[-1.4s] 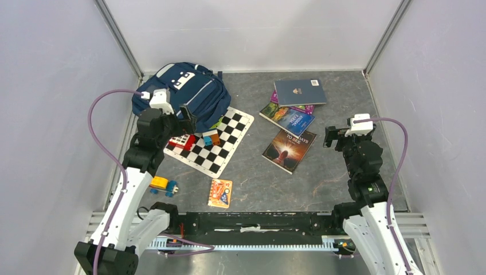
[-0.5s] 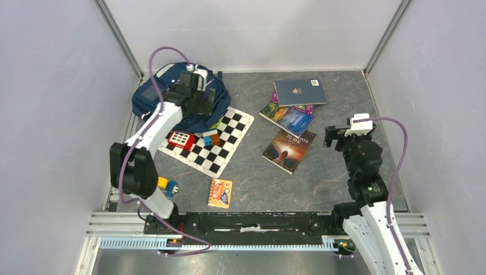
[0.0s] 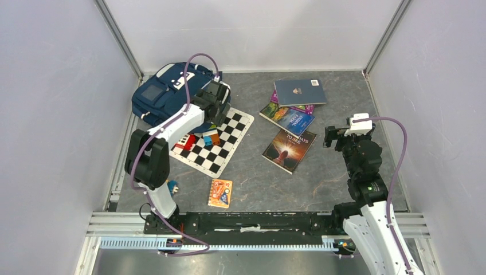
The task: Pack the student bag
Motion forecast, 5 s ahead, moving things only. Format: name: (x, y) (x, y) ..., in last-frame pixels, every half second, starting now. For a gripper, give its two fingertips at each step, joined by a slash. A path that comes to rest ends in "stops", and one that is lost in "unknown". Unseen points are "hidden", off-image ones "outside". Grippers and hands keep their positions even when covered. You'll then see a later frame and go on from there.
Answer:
navy blue backpack: (182, 96) (189, 88) (196, 79) (203, 70) (225, 76) (241, 95) (245, 104) stops
robot's left gripper: (196, 112)/(214, 121) (200, 113)/(200, 113) (182, 66)/(182, 66) (184, 42)/(184, 42) (213, 40)/(213, 40) (222, 85)/(222, 85) (218, 104)/(218, 104) (220, 105)/(221, 105) stops
robot's right gripper: (327, 127)/(351, 125) (327, 128)/(351, 126) (329, 125)/(354, 122) (328, 127)/(353, 124) (324, 128)/(349, 124) (316, 133)/(339, 126) (294, 147)/(308, 138) (279, 135)/(287, 128) (281, 126)/(288, 121) (276, 120)/(285, 113) (281, 116)/(281, 116)

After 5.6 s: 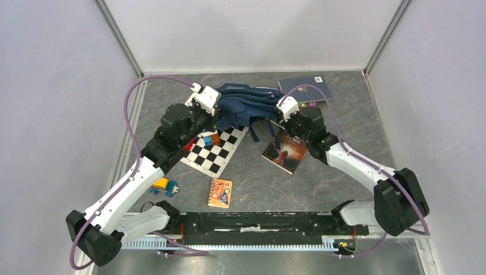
navy blue backpack: (246, 105) (246, 106) (248, 118) (249, 125) (250, 131) (252, 135) (253, 138) (255, 141) stops
robot's left gripper: (223, 107)/(223, 107) (229, 108)/(229, 108) (213, 120)/(229, 135) (204, 160)/(223, 159) (204, 165)/(219, 158) (214, 162)/(214, 162) (210, 162)/(210, 162) (207, 161)/(207, 161) (206, 161)/(206, 161) (202, 161)/(205, 160) (192, 157)/(211, 152)
robot's right gripper: (283, 120)/(283, 120) (282, 127)/(282, 127) (281, 136)/(281, 136) (283, 155)/(283, 155) (284, 159)/(284, 159) (283, 167)/(283, 167) (270, 179)/(270, 179) (247, 192)/(247, 192) (233, 191)/(233, 191) (226, 192)/(227, 191) (232, 186)/(241, 174)

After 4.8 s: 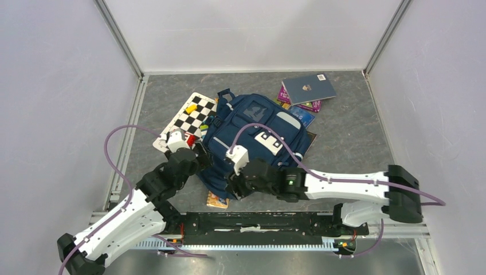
navy blue backpack: (254, 144) (254, 144) (254, 144) (254, 142) (254, 140) (255, 134) stops
robot's left gripper: (191, 159)/(210, 153) (203, 161)/(222, 160) (204, 161)/(221, 164) (203, 161)/(220, 164) (212, 164)/(226, 171) (219, 162)/(231, 169) (214, 158)/(226, 161) (216, 164)/(226, 166) (218, 164)/(221, 164) (217, 163)/(217, 163) (216, 160)/(216, 160)
robot's right gripper: (225, 188)/(233, 178) (246, 193)/(253, 178) (245, 198)/(250, 183) (249, 189)/(253, 181) (244, 168)/(244, 168) (245, 159)/(245, 159) stops

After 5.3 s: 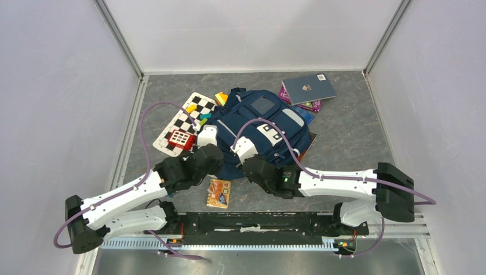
navy blue backpack: (257, 134) (257, 135) (257, 137) (257, 140) (258, 141) (258, 141) (259, 142) (261, 143) (262, 145) stops
robot's left gripper: (215, 158)/(215, 158) (206, 156)/(206, 156) (197, 145)/(197, 145) (201, 145)/(201, 145) (204, 147)/(204, 147) (205, 147)/(205, 147) (205, 147)/(205, 147) (203, 146)/(203, 146) (208, 141)/(208, 141) (214, 133)/(214, 133) (218, 128)/(218, 128)
robot's right gripper: (246, 162)/(246, 162) (250, 162)/(250, 162) (254, 165)/(254, 165) (254, 174)/(255, 174) (228, 174)/(237, 163) (222, 174)/(229, 165) (226, 170)/(227, 168) (233, 166)/(233, 166) (243, 162)/(243, 162) (248, 160)/(248, 160) (248, 160)/(248, 160)

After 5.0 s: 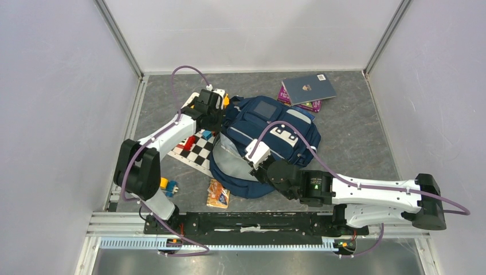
robot's left gripper: (219, 127)/(219, 127) (223, 122)/(223, 122) (200, 106)/(220, 110) (218, 127)/(233, 143) (238, 133)/(248, 155) (242, 144)/(242, 144) (241, 135)/(241, 135) (240, 136)/(240, 136) stops
robot's right gripper: (248, 160)/(248, 160) (249, 159)/(249, 159) (253, 157)/(253, 157) (256, 150)/(256, 150) (255, 152)/(255, 152) (255, 154)/(270, 138) (304, 117)/(326, 114) (325, 107)/(339, 117) (323, 96)/(330, 108) (326, 89)/(331, 100) (326, 87)/(329, 97)

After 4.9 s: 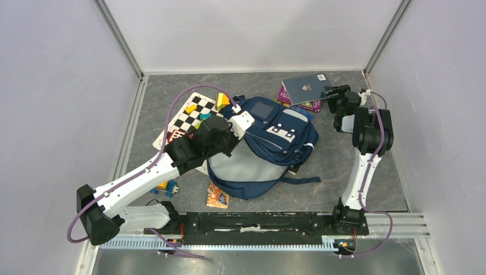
navy blue backpack: (261, 147) (261, 147) (261, 147) (261, 145) (261, 141) (263, 135) (263, 129) stops
dark blue-grey hardcover book: (309, 88) (308, 87) (320, 86) (333, 88) (324, 105) (313, 111) (298, 116) (286, 127) (276, 137) (270, 139) (267, 134)
purple book: (299, 99) (300, 97) (300, 95) (300, 94) (301, 93) (304, 91) stops
robot's left gripper: (238, 137)/(238, 137) (238, 137)/(238, 137) (237, 137)/(237, 137) (240, 132)/(240, 132) (244, 118)/(244, 118) (249, 112)/(249, 112) (254, 105)/(254, 105) (254, 104)/(254, 104) (241, 105)/(241, 105) (247, 110)/(247, 110) (249, 110)/(249, 110)
robot's right gripper: (326, 88)/(329, 98) (328, 85)/(329, 88) (342, 79)/(342, 81) (366, 64)/(369, 65) (332, 89)/(336, 88) (323, 101)/(326, 98) (310, 104)/(313, 100) (274, 123)/(277, 119) (257, 132)/(259, 129) (260, 145)/(261, 141) (250, 143)/(250, 140)

